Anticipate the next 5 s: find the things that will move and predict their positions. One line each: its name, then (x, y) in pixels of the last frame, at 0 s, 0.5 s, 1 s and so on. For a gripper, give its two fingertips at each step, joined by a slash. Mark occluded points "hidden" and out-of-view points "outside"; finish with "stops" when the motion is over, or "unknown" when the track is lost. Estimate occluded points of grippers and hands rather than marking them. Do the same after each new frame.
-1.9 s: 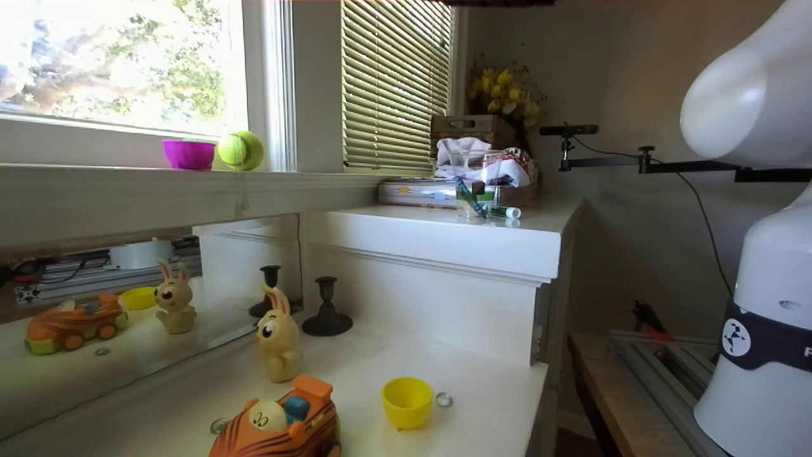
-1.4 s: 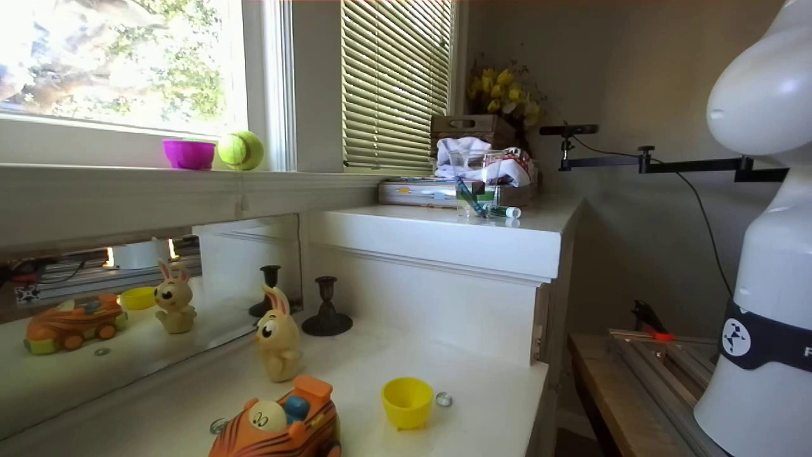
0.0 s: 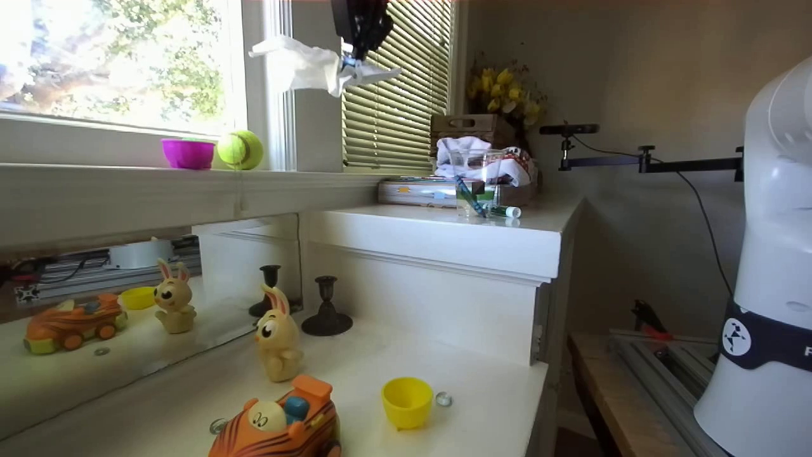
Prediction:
white paper towel: (315, 67) (352, 104) (390, 141) (418, 172) (406, 179) (395, 186) (387, 192) (381, 199) stops
gripper: (351, 77)/(350, 77) (391, 123)/(390, 123) (424, 157)/(423, 157) (439, 175)/(438, 175) (431, 184)/(430, 184) (412, 190)/(411, 190) (403, 199)/(402, 199) (403, 188)/(388, 186) (397, 135)/(366, 126) (353, 68)/(320, 51) outside

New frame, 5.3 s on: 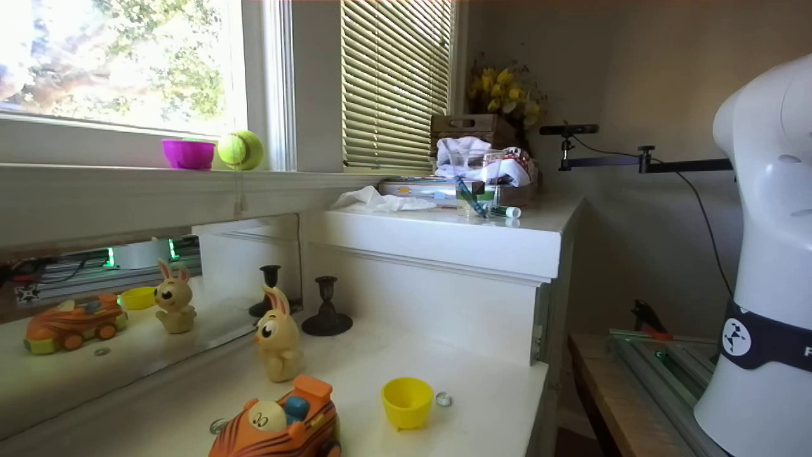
white blind pull cord: (239, 140) (239, 140) (239, 140) (239, 139) (237, 135) (199, 132) (140, 134) (101, 141) (62, 147) (44, 136) (53, 108)
gripper: outside outside (224, 11)/outside (211, 11)/(206, 9) (207, 8)/(207, 8) outside outside outside outside outside outside

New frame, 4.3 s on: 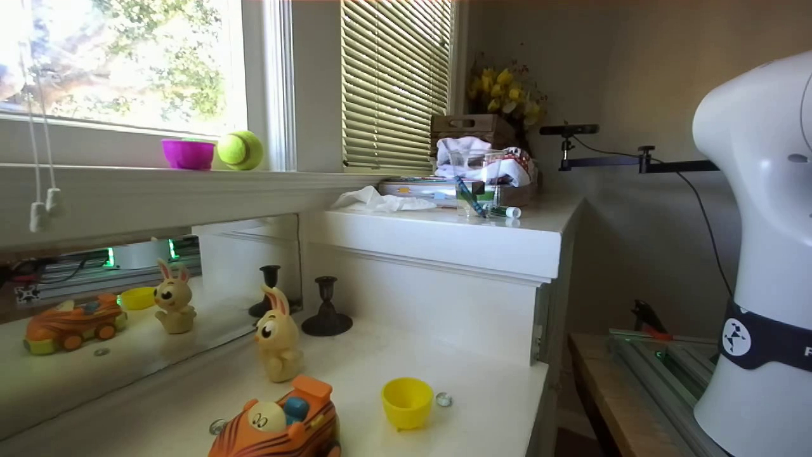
white blind pull cord: (41, 150) (49, 121) (57, 93) (67, 63) (100, 12) hidden hidden hidden hidden hidden hidden
slatted window blind: hidden hidden hidden hidden hidden (255, 5) (215, 17) (176, 29) (155, 37) stops

